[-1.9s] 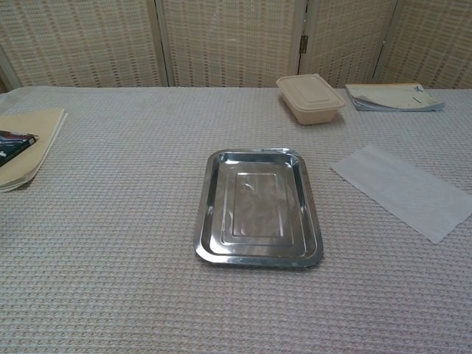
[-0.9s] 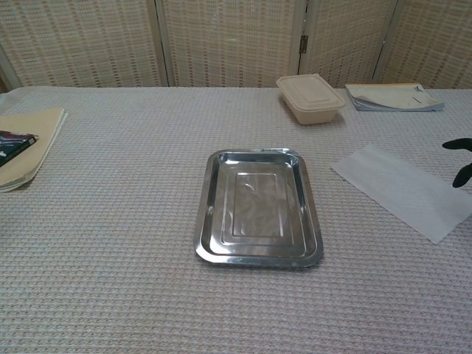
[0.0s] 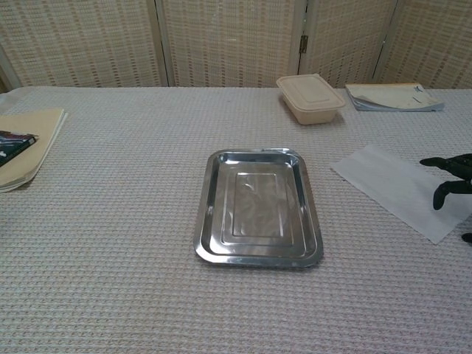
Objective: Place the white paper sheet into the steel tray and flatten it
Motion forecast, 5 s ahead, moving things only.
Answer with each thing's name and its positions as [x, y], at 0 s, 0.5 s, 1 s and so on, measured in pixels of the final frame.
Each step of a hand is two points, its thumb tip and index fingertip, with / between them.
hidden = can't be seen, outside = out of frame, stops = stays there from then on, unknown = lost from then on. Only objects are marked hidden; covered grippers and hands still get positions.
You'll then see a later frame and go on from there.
white paper sheet: [406, 190] [401, 185] [396, 178] [390, 156] [366, 113] [303, 80] [271, 131] [254, 172] [250, 181] [251, 190] [254, 198]
five-fingered robot hand: [463, 237]/[437, 207] [443, 224]/[422, 204] [436, 206]/[427, 199] [425, 163]/[422, 159] [388, 86]/[388, 81] [317, 36]/[318, 29] [282, 121]/[280, 118] [277, 192]/[274, 188] [271, 209]/[253, 178] [269, 224]/[234, 162] [275, 225]/[235, 162]

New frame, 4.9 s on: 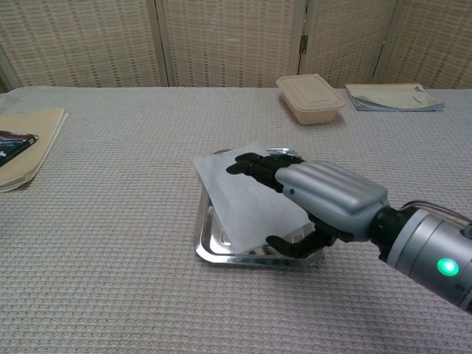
white paper sheet: [254, 198] [254, 198] [254, 198] [260, 203] [255, 217] [255, 219] [246, 214] [260, 210] [272, 208] stops
five-fingered robot hand: [268, 239]/[228, 170] [303, 171]/[264, 131] [313, 192]/[277, 173] [322, 217]/[285, 201] [318, 235]/[277, 218] [288, 216]/[251, 198] [269, 225]/[235, 206] [291, 218]/[259, 200] [313, 217]/[277, 198] [331, 208]/[287, 190] [385, 250]/[331, 232]

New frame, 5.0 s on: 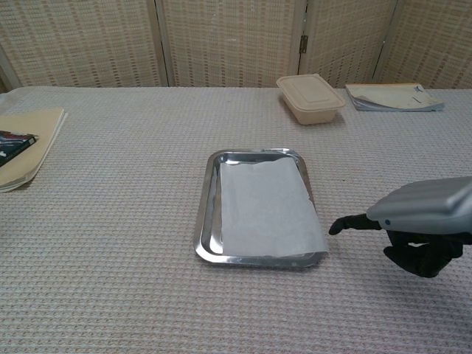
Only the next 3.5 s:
white paper sheet: [269, 209] [269, 209] [265, 208] [259, 202] [257, 199] [257, 199] [253, 204] [253, 204]
five-fingered robot hand: [385, 250]/[331, 232] [376, 265]/[320, 246] [346, 274]/[294, 255] [327, 269]/[278, 250] [329, 254]/[281, 235] [343, 235]/[296, 216] [331, 254]/[285, 235] [337, 213]/[291, 190]

